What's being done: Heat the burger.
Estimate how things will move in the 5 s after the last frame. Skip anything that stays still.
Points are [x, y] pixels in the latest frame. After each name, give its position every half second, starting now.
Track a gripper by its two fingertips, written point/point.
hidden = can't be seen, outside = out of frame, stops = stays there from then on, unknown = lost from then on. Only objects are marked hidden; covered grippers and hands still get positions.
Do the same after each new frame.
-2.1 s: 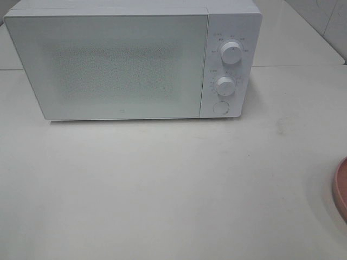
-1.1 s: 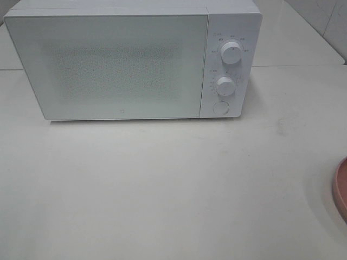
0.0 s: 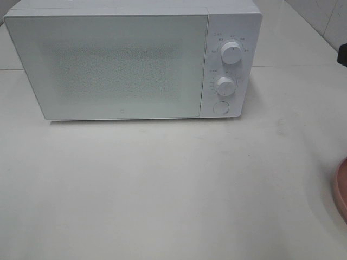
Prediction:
black robot gripper: [339, 54]/[346, 52] [307, 52]/[316, 48] [295, 72]/[304, 69] [291, 96]/[301, 95] [250, 127]/[264, 132] [239, 130]/[254, 135] [237, 125]/[253, 129] [242, 132]/[250, 138] [241, 138]/[244, 145] [229, 137]/[231, 143] [223, 117]/[225, 123]

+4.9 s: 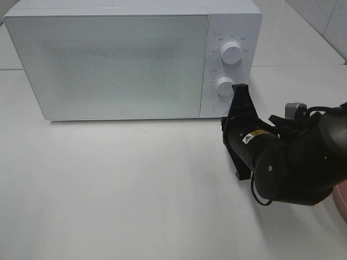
white microwave door: [111, 66] [111, 66] [111, 66] [111, 66] [111, 66] [108, 71] [93, 93] [79, 115] [76, 119] stops
black robot gripper: [223, 119]/[224, 125] [226, 109]/[227, 114] [221, 107]/[222, 112] [218, 106]/[219, 111] [218, 105]/[219, 110] [218, 104]/[219, 109] [218, 103]/[219, 109] [218, 103]/[219, 108] [221, 109]/[222, 114] [221, 116]/[224, 121] [225, 116]/[230, 122]

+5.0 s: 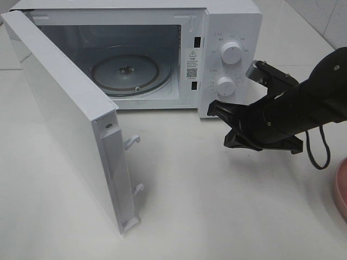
black robot gripper: [225, 116]/[230, 122] [260, 156]/[282, 141] [288, 179]/[317, 163] [312, 200]/[346, 185] [316, 214]/[346, 199] [315, 219]/[346, 205] [319, 222]/[346, 209] [338, 220]/[345, 213] [340, 217]/[346, 211] [344, 210]/[346, 205] [345, 201]/[346, 196]

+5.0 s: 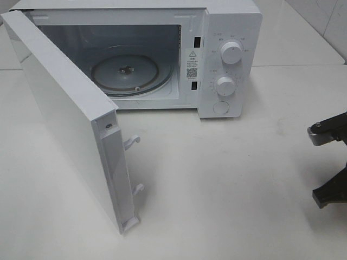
pink plate: hidden hidden [343, 165] [334, 163] [320, 160] [299, 153] [272, 145] [248, 142] [233, 139] [226, 144] [218, 136]
burger: hidden hidden hidden hidden [310, 132] [288, 127] [253, 120] [223, 123] [209, 119] [201, 126] [195, 118]
black robot gripper: [345, 201]/[346, 196] [345, 199]/[346, 194] [343, 183]/[346, 186] [342, 165]/[344, 174] [340, 145]/[342, 159] [324, 131]/[324, 147] [297, 122]/[297, 138] [268, 126]/[271, 140] [256, 119]/[259, 133] [254, 115]/[257, 129] [253, 104]/[256, 118]

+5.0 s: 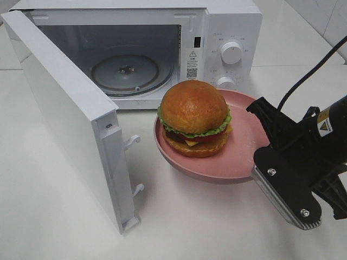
pink plate: [218, 136] [211, 122] [191, 119] [175, 112] [158, 105] [142, 99] [131, 88] [129, 77] [129, 74] [130, 72] [132, 70]
burger: [195, 118] [189, 104] [171, 103] [155, 97] [139, 91] [123, 85] [114, 73] [113, 61] [114, 58] [116, 56] [117, 54]
black robot gripper: [253, 104]/[256, 118] [249, 89]/[253, 103] [225, 84]/[228, 98] [205, 78]/[208, 91] [184, 71]/[187, 84] [164, 64]/[166, 76] [152, 54]/[155, 66] [148, 47]/[150, 58] [146, 46]/[149, 57] [144, 47]/[147, 58] [142, 49]/[146, 59]

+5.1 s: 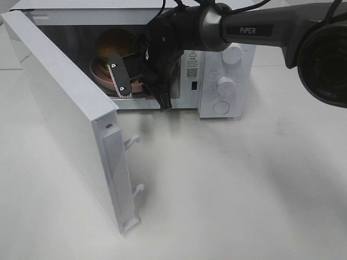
black robot gripper: [142, 49]/[145, 60] [151, 43]/[154, 75] [161, 36]/[162, 91] [176, 32]/[173, 105] [213, 34]/[193, 117] [250, 36]/[213, 128] [286, 88]/[242, 151] [345, 119]/[299, 185] outside outside outside

